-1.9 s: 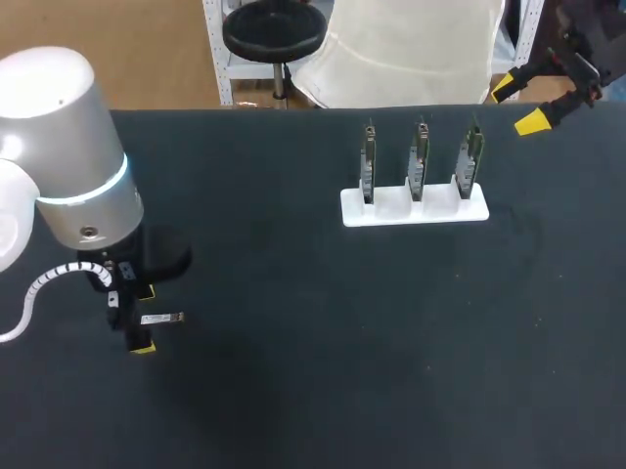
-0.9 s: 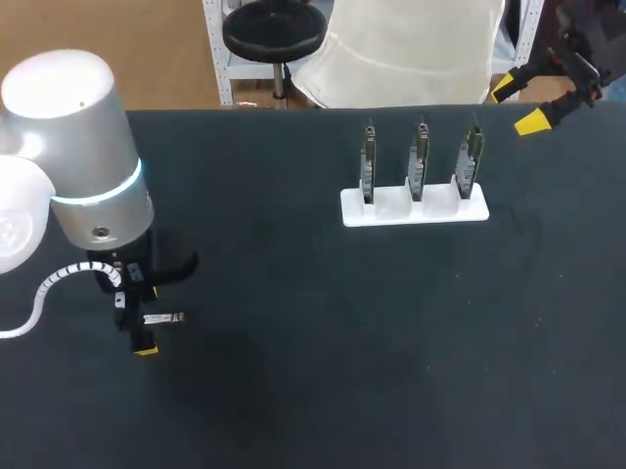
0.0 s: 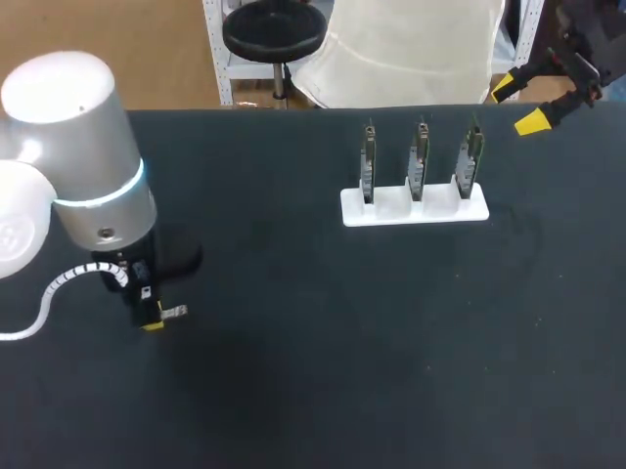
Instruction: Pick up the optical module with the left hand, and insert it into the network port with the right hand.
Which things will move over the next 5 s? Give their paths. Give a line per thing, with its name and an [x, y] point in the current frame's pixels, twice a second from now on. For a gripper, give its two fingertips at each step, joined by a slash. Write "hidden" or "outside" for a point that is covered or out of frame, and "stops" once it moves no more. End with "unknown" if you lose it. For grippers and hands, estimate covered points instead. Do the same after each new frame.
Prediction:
silver optical module: [166, 314] [187, 207] [261, 103] [335, 20] [404, 23] [463, 29] [474, 49] [482, 65] [487, 75] [489, 83] [488, 87]
robot's left gripper: [155, 318]/[156, 325] [177, 216]/[180, 223] [233, 82]/[237, 88] [339, 23]/[343, 30] [418, 21]/[420, 27] [465, 40]/[467, 46] [473, 60]/[475, 66] [482, 74]/[484, 80] [490, 85]/[492, 91] [490, 92]/[492, 98] [487, 94]/[489, 100]

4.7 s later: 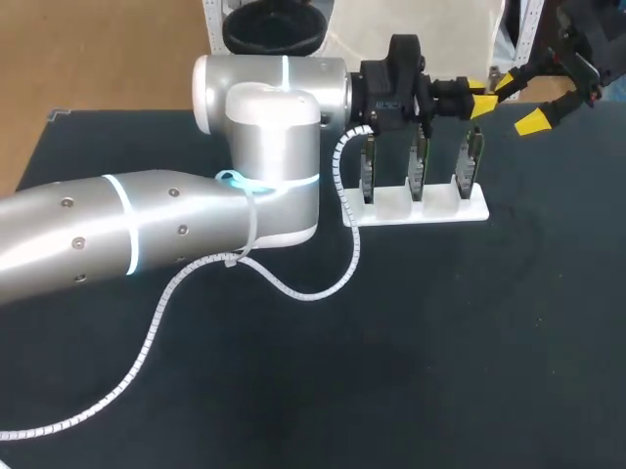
robot's right gripper: [516, 128]/[494, 99] [516, 128]/[494, 99] [516, 128]/[494, 99] [516, 128]/[494, 99] [516, 128]/[494, 99] [516, 128]/[494, 99] [511, 109]/[492, 77] [503, 96]/[483, 64] [492, 95]/[470, 63] [488, 94]/[468, 63] [481, 85]/[474, 73]

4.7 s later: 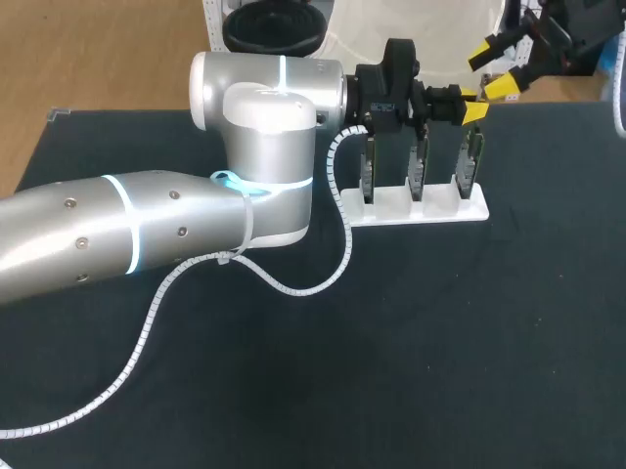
robot's left gripper: [482, 102]/[484, 107] [481, 101]/[483, 106] [481, 99]/[485, 110] [476, 84]/[489, 121] [461, 83]/[474, 122] [460, 96]/[472, 134] [456, 109]/[467, 143] [454, 114]/[465, 148] stops
robot's right gripper: [485, 92]/[469, 66] [480, 83]/[477, 78] [480, 84]/[477, 79] [481, 84]/[478, 78] [479, 82]/[476, 77] [479, 83]/[476, 77] [480, 82]/[477, 77] [480, 83]/[477, 78] [479, 82]/[477, 77] [479, 84]/[477, 78] [480, 92]/[477, 86]

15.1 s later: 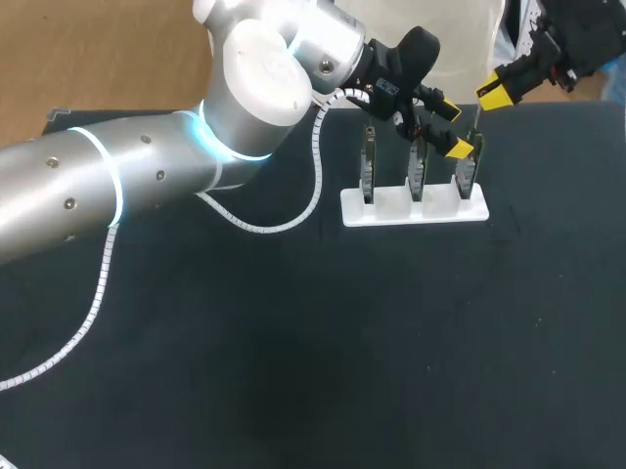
silver optical module: [479, 109] [479, 111] [479, 112] [478, 116] [477, 119] [476, 120] [476, 120] [476, 121] [476, 123] [475, 129] [474, 134]
robot's right gripper: [481, 103]/[478, 98] [480, 101]/[478, 95] [481, 104]/[478, 99] [481, 107]/[478, 102] [484, 113]/[476, 95] [496, 107]/[482, 75] [482, 89]/[479, 82] [476, 89]/[476, 89] [478, 96]/[478, 96] [480, 105]/[480, 104] [477, 112]/[477, 112]

